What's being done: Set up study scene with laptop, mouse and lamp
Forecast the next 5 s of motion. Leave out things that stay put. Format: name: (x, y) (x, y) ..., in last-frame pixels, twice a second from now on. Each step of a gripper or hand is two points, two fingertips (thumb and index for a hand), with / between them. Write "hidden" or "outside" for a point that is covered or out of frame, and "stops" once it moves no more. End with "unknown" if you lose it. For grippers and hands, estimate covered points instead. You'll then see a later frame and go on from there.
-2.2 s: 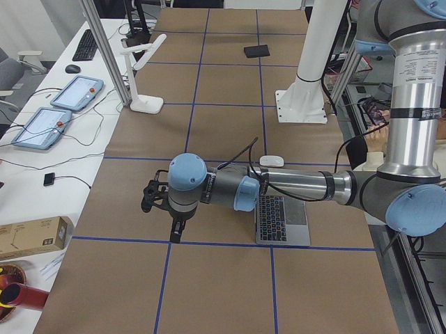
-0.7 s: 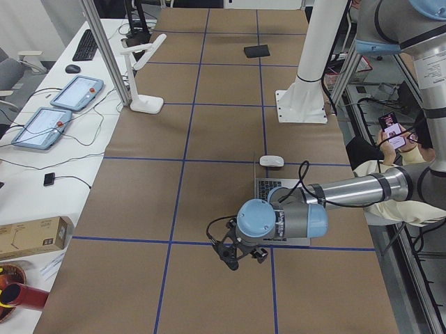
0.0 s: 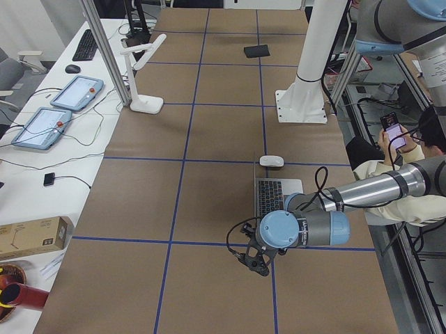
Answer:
grey open laptop: (279, 208) (279, 208) (279, 208) (279, 208) (279, 208) (279, 208) (279, 208) (277, 209) (276, 211) (269, 203) (260, 193)
robot's left gripper: (271, 247)/(249, 234) (269, 233)/(245, 224) (267, 221)/(244, 213) (264, 209)/(241, 201) (262, 197)/(241, 188) (261, 193)/(240, 184) (262, 196)/(242, 187) (262, 196)/(242, 187) (255, 192)/(249, 190) (255, 186)/(253, 185) (252, 174)/(250, 173)

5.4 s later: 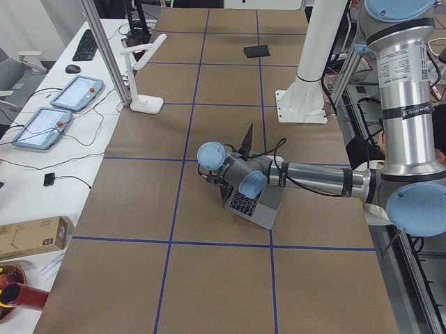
grey open laptop: (253, 185) (236, 166) (219, 147) (203, 129) (191, 114) (189, 113) (188, 111) stops
hand on the right: outside (397, 143)/(399, 127) (400, 141)/(400, 125) (405, 137)/(402, 123) (408, 134)/(404, 122) (408, 134)/(404, 122) (408, 133)/(403, 122) (407, 134)/(403, 122) (407, 136)/(403, 122) stops
robot's left gripper: (238, 158)/(237, 158) (223, 140)/(222, 140) (203, 114)/(202, 114) (185, 94)/(184, 94) (174, 81)/(173, 81) (174, 76)/(173, 76) (173, 80)/(172, 80) (170, 88)/(169, 87) (174, 87)/(173, 87) (180, 91)/(172, 87) (184, 90)/(168, 80)

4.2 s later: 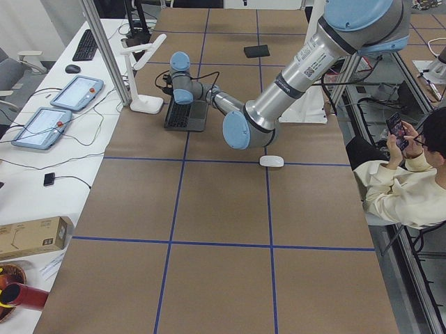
hand on the left: (394, 136)/(389, 135) (394, 136)/(388, 135) (394, 136)/(388, 135) (394, 136)/(388, 135) (403, 137)/(390, 136) (402, 138)/(390, 136) (400, 140)/(389, 136) (400, 136)/(389, 136) (399, 136)/(389, 136) (399, 139)/(389, 136) (398, 141)/(389, 136)
hand on the right: (406, 137)/(403, 122) (405, 138)/(402, 122) (406, 137)/(402, 122) (406, 137)/(401, 122) (380, 145)/(369, 144) outside outside outside outside outside outside
robot's left gripper: (176, 88)/(175, 88) (183, 92)/(171, 86) (184, 90)/(168, 79) (184, 104)/(170, 89) (183, 117)/(173, 98) (185, 122)/(177, 102) (187, 124)/(180, 103) (191, 125)/(184, 104) stops
robot's right gripper: (246, 6)/(245, 1) (246, 6)/(245, 2) (245, 6)/(244, 2) (246, 11)/(246, 10) (248, 19)/(248, 20) (252, 32)/(250, 32) (256, 41)/(253, 42) (257, 47)/(253, 46) stops

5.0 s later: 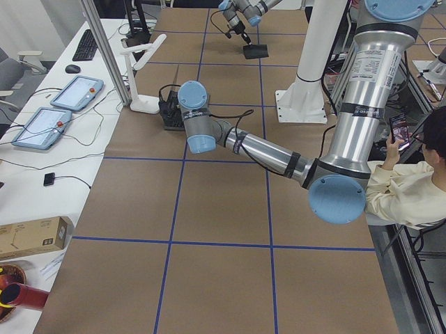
black mouse pad: (256, 52) (240, 46) (224, 40) (212, 38) (209, 46) (207, 53) (207, 63) (208, 81) stops
robot's left gripper: (192, 126)/(185, 105) (190, 139)/(185, 118) (183, 181)/(181, 159) (179, 213)/(180, 190) (180, 225)/(182, 202) (182, 235)/(186, 211) (183, 237)/(186, 213) (184, 238)/(187, 214) (186, 241)/(186, 217) (194, 217)/(191, 194) (216, 185)/(213, 165)
robot's right gripper: (254, 48)/(253, 48) (240, 40)/(239, 40) (225, 33)/(225, 33) (211, 30)/(211, 30) (208, 37)/(208, 37) (209, 48)/(210, 48) (208, 51)/(208, 51) (207, 55)/(209, 49) (207, 55)/(210, 47) (212, 54)/(213, 46) (216, 46)/(214, 37)

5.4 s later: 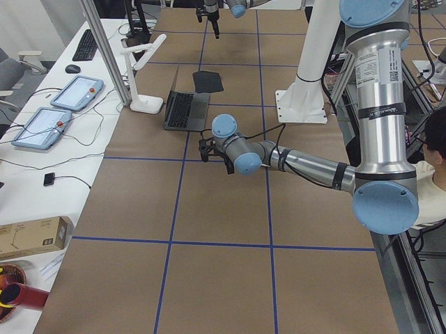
white computer mouse: (272, 161) (272, 161) (272, 161) (272, 162) (272, 163) (272, 163) (272, 163) (272, 162) (271, 161) (268, 153) (257, 133)
robot's left gripper: (230, 170)/(227, 152) (245, 164)/(242, 148) (255, 162)/(255, 148) (264, 165)/(265, 152) (269, 170)/(271, 157) (271, 168)/(272, 155) (274, 171)/(275, 158) (275, 170)/(276, 160) (274, 169)/(275, 160) (271, 163)/(272, 154) (257, 139)/(258, 130)
robot's right gripper: (218, 39)/(216, 30) (221, 33)/(217, 26) (223, 30)/(219, 23) stops

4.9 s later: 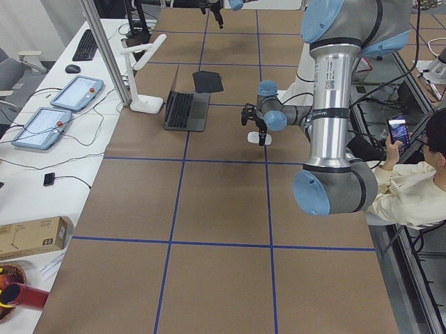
white computer mouse: (259, 138) (248, 119) (236, 99) (226, 85) (220, 81) (214, 77) (212, 77) (212, 80) (212, 83) stops
hand on the left: (400, 142)/(389, 137) (401, 142)/(389, 137) (401, 142)/(389, 138) (400, 142)/(389, 137) (396, 139)/(387, 136) (391, 136)/(385, 135) (392, 136)/(385, 135) (395, 138)/(386, 136) stops
robot's left gripper: (261, 145)/(262, 136) (249, 122)/(250, 113) (238, 101)/(238, 92) (227, 89)/(227, 81) (217, 79)/(216, 71) (214, 81)/(213, 73) (216, 84)/(215, 76) (218, 81)/(218, 70) (224, 94)/(225, 83) (218, 115)/(219, 103) (193, 147)/(197, 134)
robot's right gripper: (222, 29)/(218, 21) (222, 25)/(218, 19) (222, 21)/(219, 15) (219, 18)/(217, 11) (218, 19)/(216, 11) (218, 19)/(216, 12) (220, 19)/(218, 13) (219, 19)/(217, 12) (219, 18)/(217, 11) (218, 15)/(217, 8) (221, 11)/(220, 5)

